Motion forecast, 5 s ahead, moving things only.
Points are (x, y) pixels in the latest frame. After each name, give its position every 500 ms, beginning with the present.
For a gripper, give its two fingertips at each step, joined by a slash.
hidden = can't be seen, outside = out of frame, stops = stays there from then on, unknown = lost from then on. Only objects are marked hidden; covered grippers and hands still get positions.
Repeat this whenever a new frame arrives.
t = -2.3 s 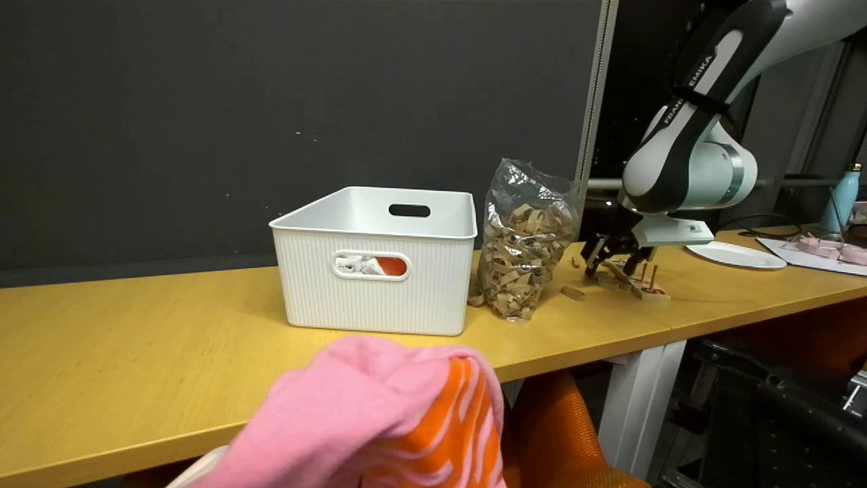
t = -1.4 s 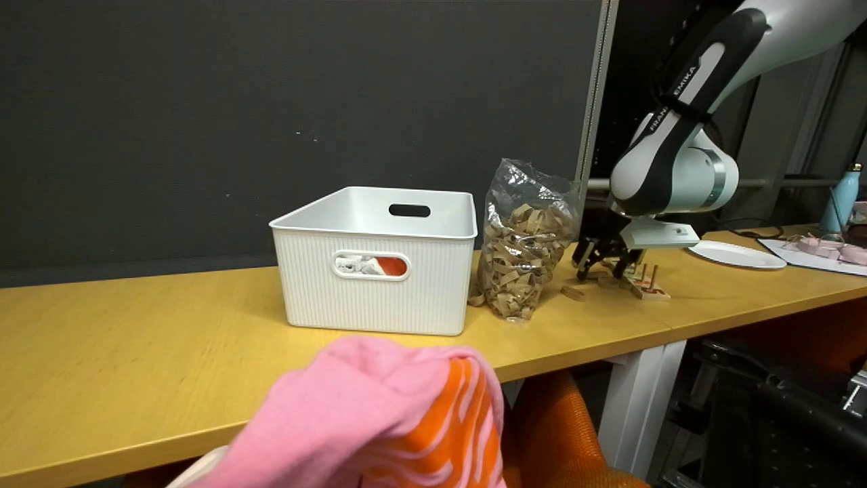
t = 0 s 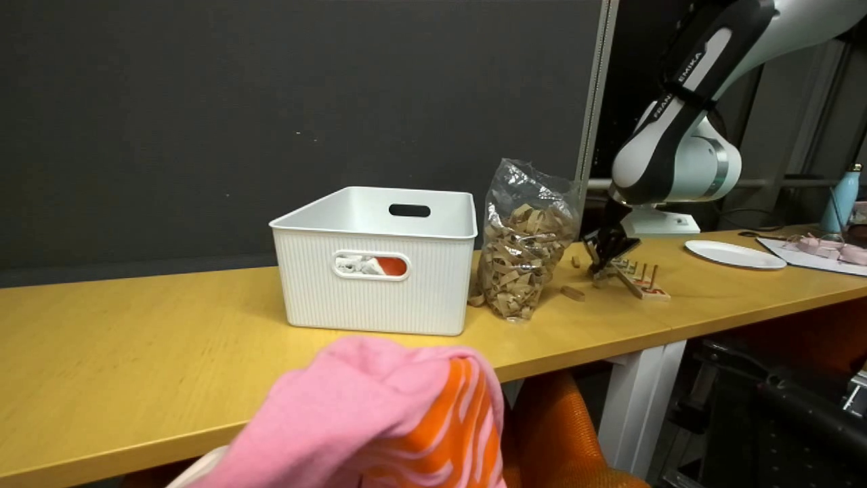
clump of brown cardboard shreds: (603, 278) (598, 242) (596, 201) (582, 168) (558, 152) (543, 161) (553, 174) (557, 184) (554, 197) (551, 209) (550, 216)
gripper: (596, 272)/(594, 272) (589, 238)/(587, 238) (587, 196)/(586, 196) (572, 166)/(570, 166) (547, 140)/(546, 140) (531, 158)/(529, 158) (546, 167)/(544, 167) (551, 173)/(537, 173) (565, 167)/(526, 166) (607, 161)/(562, 158) (670, 185)/(621, 182)

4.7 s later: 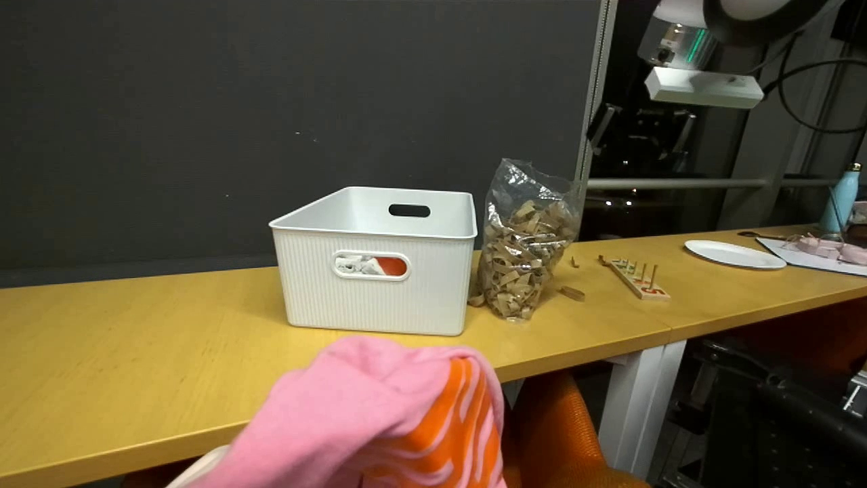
brown cardboard strip: (572, 293) (572, 293) (572, 293) (572, 293) (571, 293) (570, 293) (567, 288) (561, 274) (553, 276) (553, 284) (557, 283)
gripper: (643, 169)/(596, 167) (673, 204)/(625, 201) (651, 247)/(606, 246) (626, 274)/(583, 275) (605, 289)/(565, 291) (588, 293)/(560, 295) (569, 290)/(565, 290) (562, 279)/(561, 279) (553, 266)/(551, 266) (558, 272)/(537, 272) (558, 280)/(537, 280)

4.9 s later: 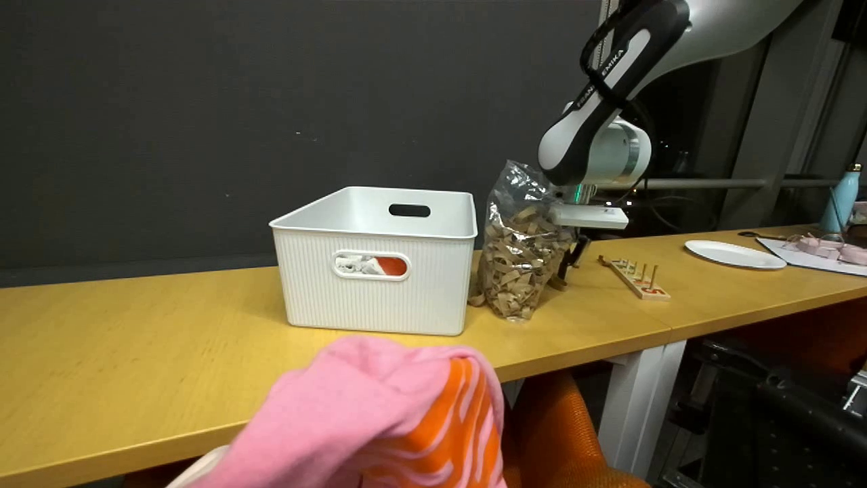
brown cardboard strip: (557, 283) (557, 283) (557, 283) (557, 283) (558, 283) (558, 283) (559, 283) (561, 281) (566, 271) (585, 219) (588, 167)
gripper: (560, 279)/(535, 279) (550, 279)/(545, 279) (550, 278)/(549, 278) (556, 269)/(555, 269) (560, 278)/(559, 278) (570, 280)/(547, 278) (570, 286)/(551, 285) (562, 289)/(560, 288) (569, 276)/(567, 276) (588, 229)/(586, 229) (592, 164)/(590, 164)

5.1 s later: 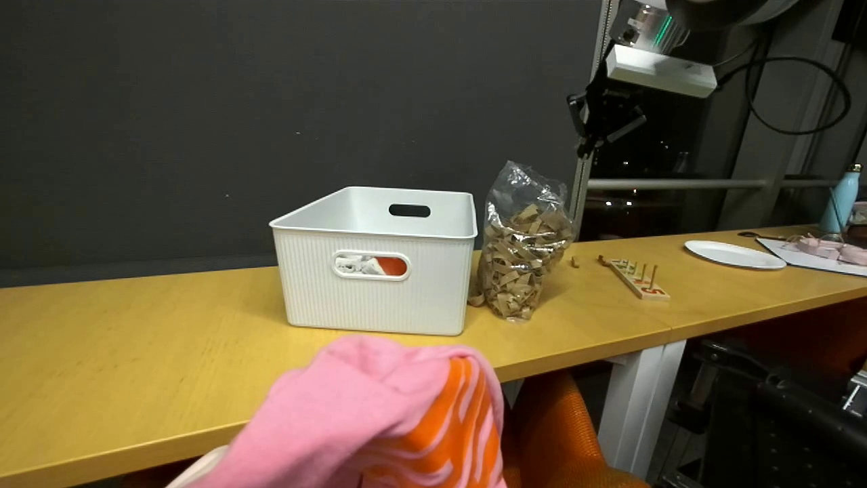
brown cardboard strip: (583, 153) (563, 172) (549, 184) (540, 188) (534, 213) stops
gripper: (584, 156)/(582, 156) (564, 175)/(562, 174) (550, 186)/(548, 186) (542, 179)/(535, 178) (559, 175)/(527, 172) (627, 172)/(581, 162) (646, 197)/(603, 188) (613, 236)/(575, 228) (590, 254)/(555, 246) (577, 266)/(551, 260) (568, 263)/(561, 262)

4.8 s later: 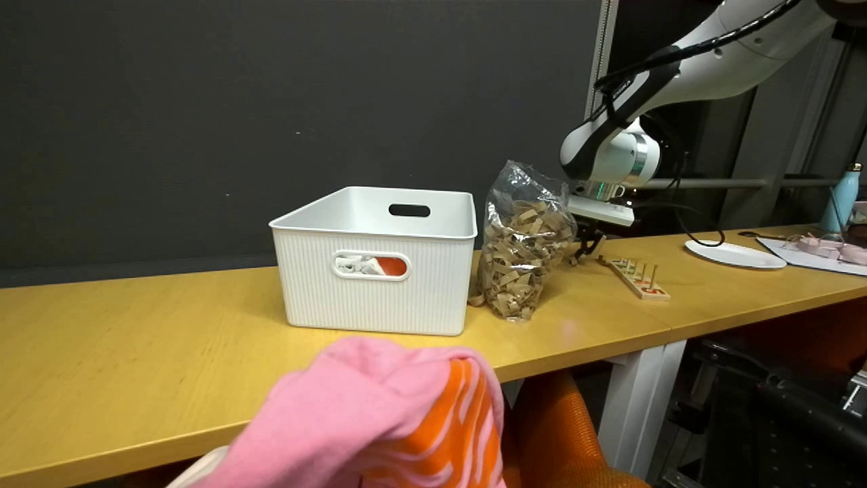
small curled cardboard scrap: (574, 262) (583, 260) (592, 259) (601, 258) (610, 258) (619, 258) (622, 258) (622, 258) (622, 258) (623, 259) (618, 240)
gripper: (572, 265)/(557, 262) (569, 262)/(568, 261) (586, 258)/(586, 258) (600, 255)/(599, 255) (612, 261)/(601, 258) (625, 255)/(594, 247) (636, 254)/(598, 245) (639, 260)/(601, 251) (635, 263)/(606, 257) (628, 264)/(621, 262) (627, 263)/(625, 263)

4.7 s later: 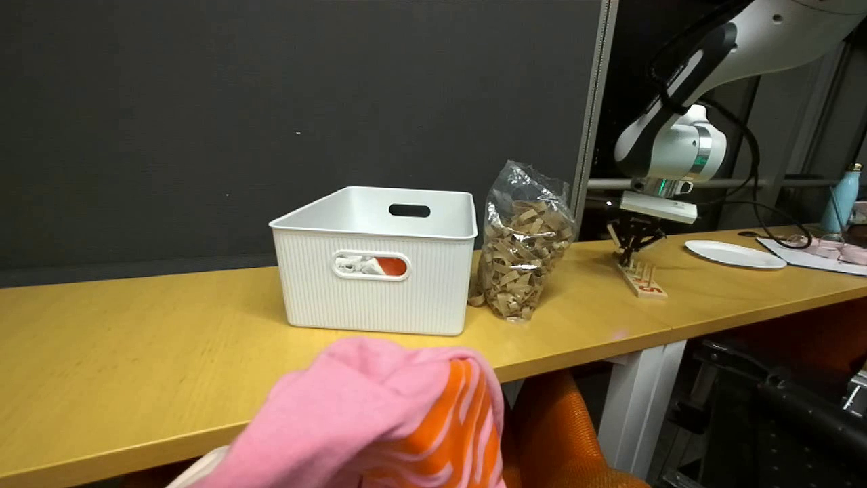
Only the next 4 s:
small curled cardboard scrap: (623, 259) (615, 231) (607, 202) (589, 180) (564, 163) (549, 169) (534, 175) (528, 183) (528, 203)
gripper: (625, 263)/(623, 263) (628, 261)/(627, 261) (616, 220)/(615, 220) (584, 181)/(583, 180) (565, 165)/(563, 164) (548, 155)/(546, 155) (535, 175)/(534, 174) (524, 189)/(521, 189) (538, 190)/(514, 185)

